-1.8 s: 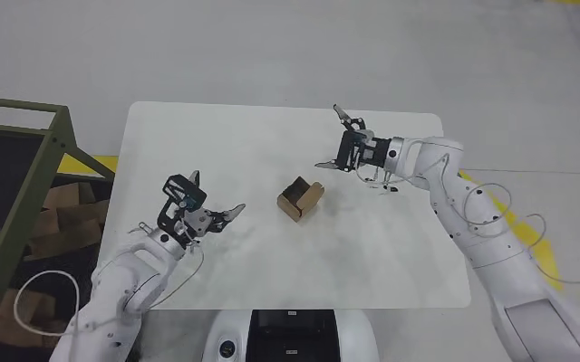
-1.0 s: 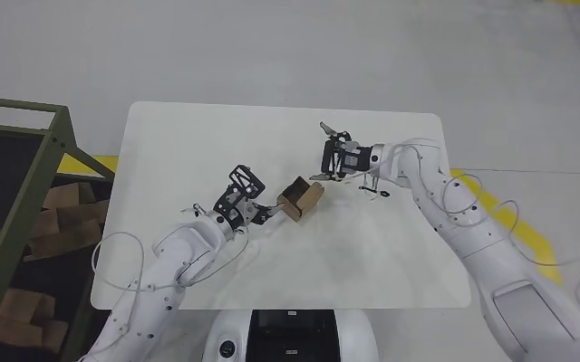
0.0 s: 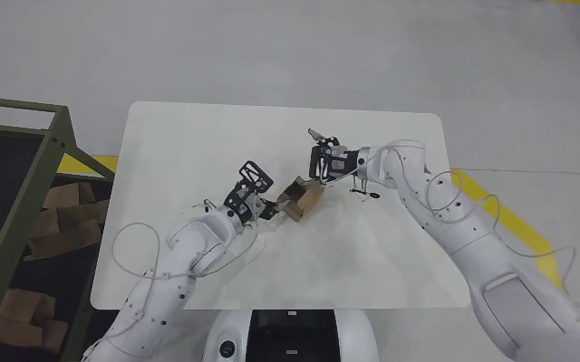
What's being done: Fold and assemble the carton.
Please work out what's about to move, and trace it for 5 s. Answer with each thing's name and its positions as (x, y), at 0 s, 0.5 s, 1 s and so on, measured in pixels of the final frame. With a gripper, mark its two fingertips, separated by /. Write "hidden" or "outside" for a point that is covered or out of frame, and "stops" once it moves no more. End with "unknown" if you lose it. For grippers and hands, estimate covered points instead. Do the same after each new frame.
robot's right gripper: (302, 187)/(308, 134) (302, 190)/(305, 138) (301, 188)/(304, 137) (301, 188)/(305, 136) (301, 188)/(304, 136) (302, 189)/(304, 138) (303, 183)/(308, 131) (306, 189)/(309, 138) (306, 185)/(309, 132) (306, 189)/(308, 137) (317, 169)/(328, 112)

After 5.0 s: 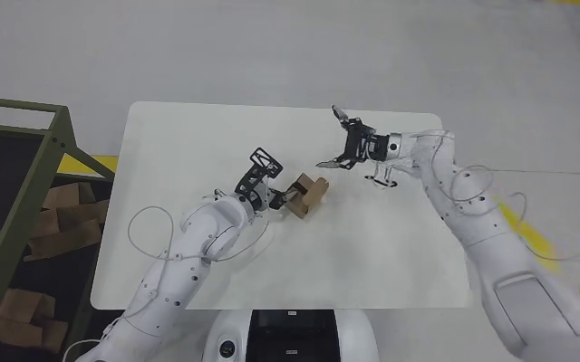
small brown cardboard carton: (305, 195) (305, 195) (305, 195) (303, 193) (293, 207) (284, 224) (282, 229) (281, 228) (275, 226) stops
robot's left gripper: (259, 163)/(298, 196) (260, 162)/(299, 196) (261, 163)/(300, 196) (260, 162)/(299, 196) (252, 162)/(292, 196) (247, 164)/(287, 198) (237, 161)/(281, 193) (214, 168)/(259, 199) (225, 180)/(263, 218) (219, 178)/(259, 214) (208, 197)/(246, 229)
robot's right gripper: (317, 169)/(328, 112) (339, 205)/(336, 148) (318, 193)/(321, 136) (308, 191)/(311, 138) (307, 191)/(311, 138) (306, 196)/(306, 143) (330, 209)/(323, 152) (303, 226)/(295, 168) (292, 225)/(286, 169) (285, 225)/(283, 168) (284, 222)/(286, 165)

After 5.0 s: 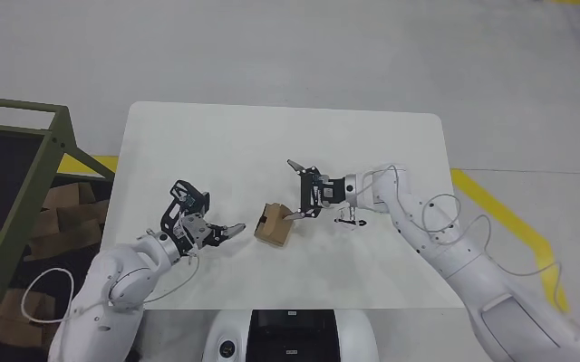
small brown cardboard carton: (274, 224) (274, 224) (274, 224) (274, 224) (275, 224) (281, 222) (282, 220) (280, 219) (281, 220) (283, 221) (285, 222)
robot's left gripper: (208, 197)/(246, 229) (187, 204)/(227, 243) (206, 202)/(243, 242) (213, 197)/(249, 234) (220, 197)/(255, 234) (231, 195)/(265, 234) (218, 187)/(255, 224) (227, 188)/(262, 229) (233, 185)/(268, 226) (234, 184)/(269, 225) (240, 184)/(274, 225)

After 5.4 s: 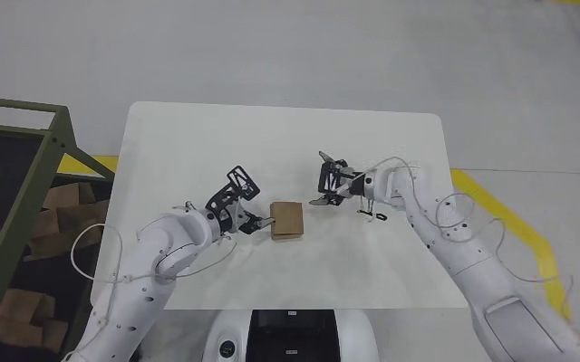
small brown cardboard carton: (286, 221) (288, 221) (287, 220) (285, 219) (283, 216) (281, 213) stops
robot's left gripper: (242, 182)/(275, 224) (245, 182)/(278, 225) (245, 181)/(278, 224) (246, 181)/(279, 225) (242, 182)/(275, 225) (224, 183)/(260, 223) (219, 184)/(255, 219) (224, 184)/(259, 220) (222, 186)/(256, 224) (223, 183)/(256, 221) (235, 178)/(268, 218)
robot's right gripper: (310, 206)/(319, 156) (312, 235)/(306, 183) (304, 246)/(294, 194) (296, 242)/(287, 192) (288, 232)/(282, 199) (293, 232)/(286, 188) (304, 224)/(293, 171) (309, 225)/(304, 167) (282, 204)/(282, 199) (278, 208)/(276, 194) (278, 206)/(276, 192)

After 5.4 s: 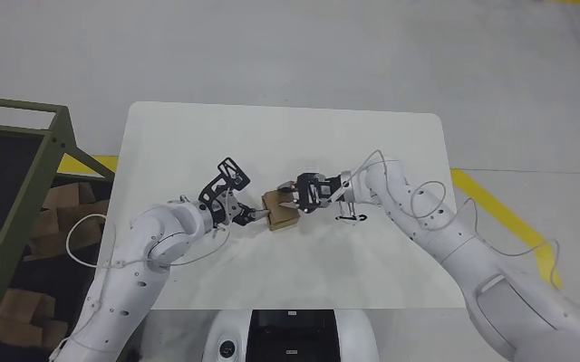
robot's right gripper: (279, 206)/(278, 191) (278, 208)/(276, 192) (276, 211)/(274, 192) (275, 211)/(273, 191) (273, 216)/(270, 191) (270, 216)/(266, 193) (271, 214)/(267, 195) (271, 215)/(268, 198) (270, 211)/(268, 197) (271, 210)/(269, 197) (274, 212)/(270, 187)

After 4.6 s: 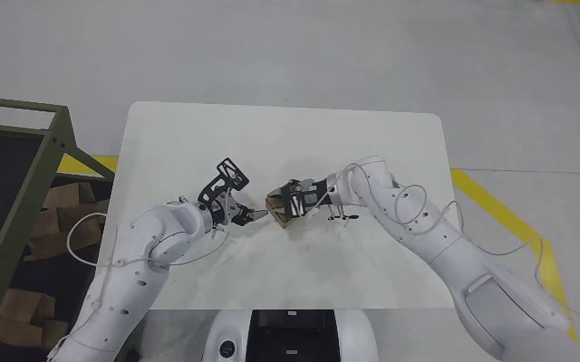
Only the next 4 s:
robot's left gripper: (234, 178)/(268, 216) (230, 175)/(264, 213) (222, 168)/(258, 204) (217, 169)/(254, 203) (219, 169)/(254, 204) (206, 151)/(243, 187) (203, 148)/(242, 181) (200, 146)/(239, 178) (171, 135)/(220, 139)
robot's right gripper: (272, 211)/(270, 197) (275, 210)/(271, 183) (279, 217)/(276, 195) (277, 210)/(274, 190) (274, 208)/(270, 180) (319, 171)/(338, 112) (326, 170)/(349, 108) (324, 170)/(348, 108) (329, 112)/(375, 68)

